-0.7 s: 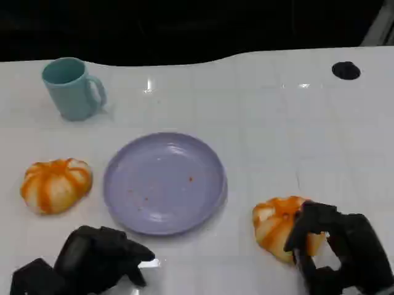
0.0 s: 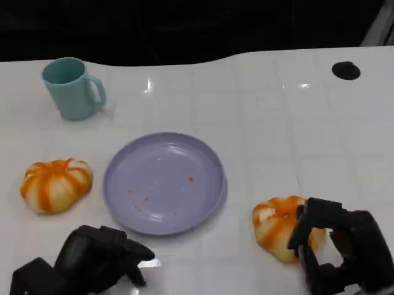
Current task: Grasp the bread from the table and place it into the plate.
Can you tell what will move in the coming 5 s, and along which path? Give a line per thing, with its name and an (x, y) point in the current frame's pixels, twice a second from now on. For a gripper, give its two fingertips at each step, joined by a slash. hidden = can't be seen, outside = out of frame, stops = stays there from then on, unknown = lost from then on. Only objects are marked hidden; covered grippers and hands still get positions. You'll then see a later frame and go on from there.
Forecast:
orange striped bread roll: (289, 229) (289, 229) (289, 229) (289, 229) (289, 229) (289, 229) (286, 222) (281, 211) (276, 199) (254, 189) (219, 179)
right gripper: (302, 243)/(289, 248) (299, 246)/(278, 218) (297, 248)/(267, 188) (297, 257)/(261, 186) (298, 260)/(260, 191) (298, 259)/(263, 198) (293, 251)/(264, 199) (285, 238)/(263, 194) (277, 226)/(262, 189) (254, 215)/(241, 181) (223, 204)/(206, 169)

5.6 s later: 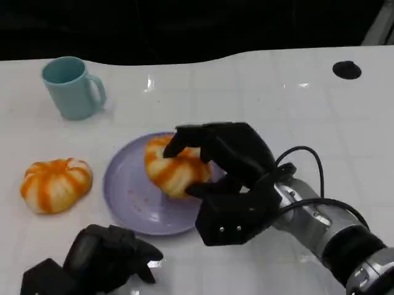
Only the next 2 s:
orange striped bread roll: (178, 167) (150, 196) stops
right gripper: (185, 191)/(164, 155) (190, 193)/(163, 156) (210, 199)/(188, 155) (243, 206)/(222, 176) (282, 222)/(265, 216)

